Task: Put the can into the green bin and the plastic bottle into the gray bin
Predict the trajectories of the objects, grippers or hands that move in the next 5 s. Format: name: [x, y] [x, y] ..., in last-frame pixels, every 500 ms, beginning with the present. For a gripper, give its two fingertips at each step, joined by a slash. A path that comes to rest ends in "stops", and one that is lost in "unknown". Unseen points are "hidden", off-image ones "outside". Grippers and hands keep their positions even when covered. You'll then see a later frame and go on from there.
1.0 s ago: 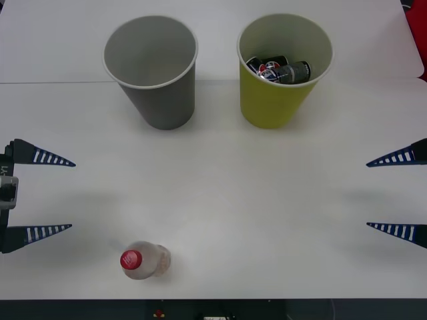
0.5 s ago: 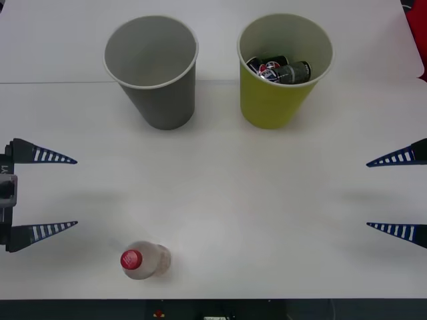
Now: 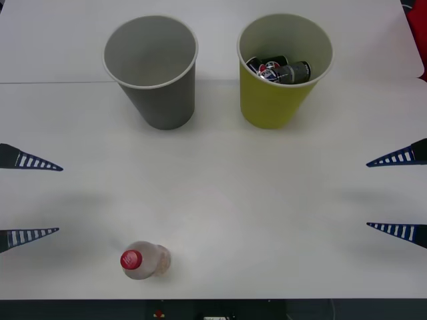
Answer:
clear plastic bottle with red cap: [146, 260] [146, 260] [146, 260] [146, 260] [146, 260] [146, 260] [146, 260] [147, 253] [142, 245] [133, 226] [130, 193]
robot's left gripper: [55, 229]/[59, 174] [56, 253]/[67, 199] [67, 263]/[79, 210] [87, 280]/[98, 226] [116, 286]/[125, 233] [141, 286]/[147, 234] [159, 281]/[162, 232] [160, 261]/[161, 249] [160, 253]/[161, 244] [148, 233]/[149, 224] [145, 206]/[145, 198]

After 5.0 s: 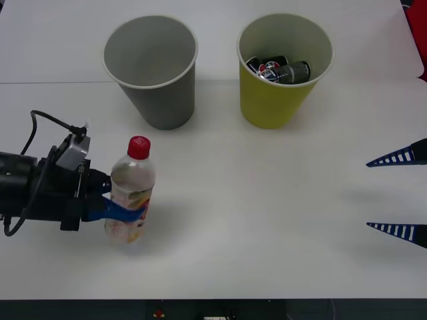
clear plastic bottle with red cap: [130, 193] [119, 145] [104, 90] [91, 38] [118, 25] [146, 13] [159, 60] [161, 88] stops
robot's left gripper: [145, 206]/[145, 198] [135, 160]/[132, 154] [106, 106]/[101, 100] [105, 52]/[100, 48] [142, 23]/[136, 20] [155, 17]/[149, 13] [167, 21]/[139, 2] [152, 36]/[130, 12] [108, 90]/[98, 51] [72, 153]/[73, 105] [58, 201]/[64, 148]

